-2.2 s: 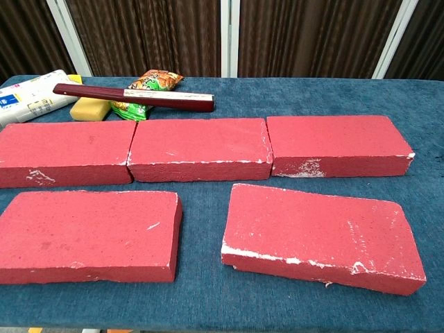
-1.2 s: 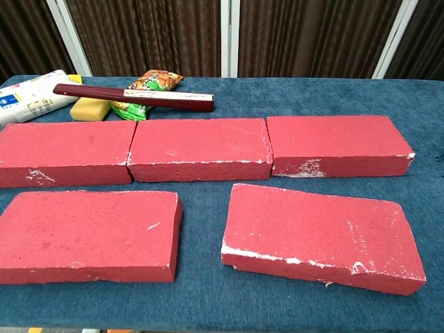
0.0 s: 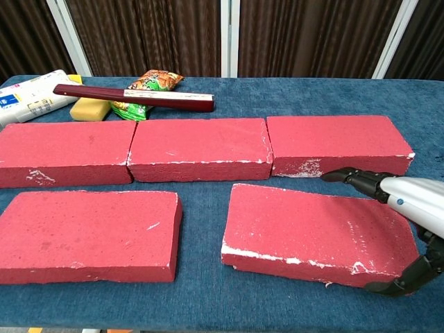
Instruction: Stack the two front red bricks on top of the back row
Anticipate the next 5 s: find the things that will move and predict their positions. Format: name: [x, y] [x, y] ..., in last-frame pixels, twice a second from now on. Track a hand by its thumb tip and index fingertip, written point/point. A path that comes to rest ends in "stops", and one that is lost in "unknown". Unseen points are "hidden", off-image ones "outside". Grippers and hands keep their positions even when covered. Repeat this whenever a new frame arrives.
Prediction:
red brick with white chipped edge: [322, 238] [322, 238] [322, 239] [323, 235] [332, 184] [316, 113] [280, 105] [263, 117] [257, 126] [253, 128] [252, 127]
right robot hand: [365, 287]/[321, 178] [349, 286]/[313, 183] [342, 289]/[307, 188] [340, 283]/[309, 183] [351, 230]/[322, 126] [337, 150]/[304, 60] [304, 131]/[267, 60] [287, 140]/[249, 76] [280, 147]/[243, 87] [274, 150]/[240, 90] [273, 149]/[241, 88]

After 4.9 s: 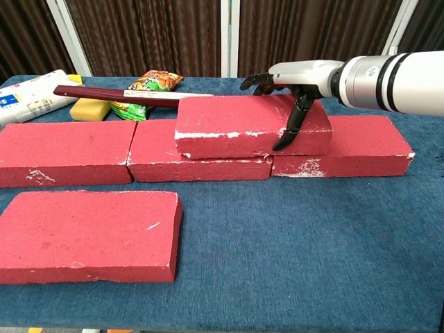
right robot hand: [273, 148]/[241, 87] [271, 150]/[241, 90] [271, 152]/[240, 92] [273, 151]/[241, 91] [272, 152]/[239, 93] [274, 154]/[240, 95] [275, 146]/[238, 84] [310, 108]/[275, 35] [369, 61]/[354, 0] [395, 56]/[390, 0] [404, 61]/[401, 1]
left robot hand: outside outside outside outside outside outside outside outside [0, 239]/[37, 139] [43, 269]/[95, 165] [72, 274]/[117, 179]

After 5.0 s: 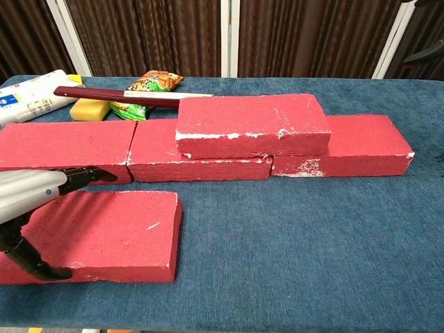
red brick with small white scratch: [85, 237] [85, 235] [86, 231] [85, 228] [61, 179] [52, 121] [77, 120] [88, 120] [92, 124] [99, 126] [103, 126]
right robot hand: [404, 61]/[402, 1] [401, 66]/[397, 4] [401, 68]/[399, 8] [402, 66]/[402, 6] [410, 59]/[410, 0] [413, 56]/[415, 0] [412, 57]/[413, 0] [415, 61]/[415, 0] [418, 63]/[419, 2] [420, 65]/[421, 3] [420, 66]/[422, 5]
left robot hand: [71, 274]/[117, 178] [73, 275]/[116, 183] [72, 273]/[115, 183] [70, 269]/[111, 176] [44, 223]/[84, 126] [30, 162]/[68, 77] [61, 149]/[104, 80] [75, 146]/[113, 83] [81, 148]/[118, 88] [89, 150]/[123, 90] [93, 150]/[127, 90]

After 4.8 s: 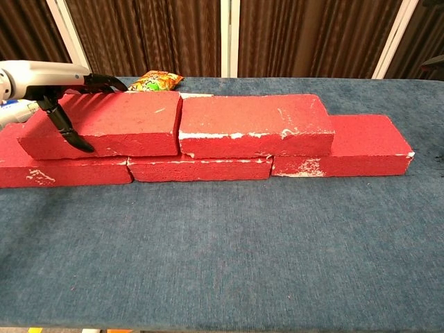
right robot hand: [421, 66]/[423, 4] [419, 67]/[421, 6] [418, 68]/[409, 0] [417, 70]/[406, 1] [418, 69]/[407, 0] [419, 69]/[408, 1] [419, 70]/[408, 2] [420, 70]/[409, 3] [420, 71]/[409, 4] [422, 71]/[411, 4] [424, 70]/[414, 4]
left robot hand: [94, 150]/[128, 89] [93, 151]/[126, 92] [94, 153]/[127, 93] [96, 153]/[128, 93] [94, 151]/[126, 91] [93, 155]/[124, 94] [94, 157]/[124, 96] [96, 157]/[124, 96] [97, 158]/[126, 97] [99, 159]/[129, 99] [99, 159]/[132, 98]

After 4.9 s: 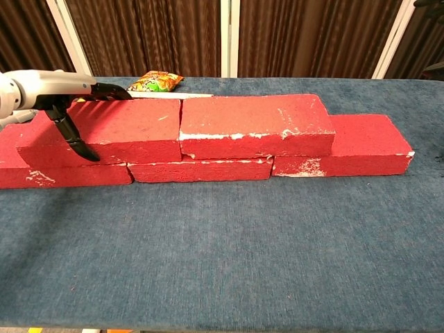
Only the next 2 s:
left robot hand: [100, 160]/[132, 99] [97, 158]/[131, 96] [90, 143]/[125, 76] [82, 121]/[117, 47] outside

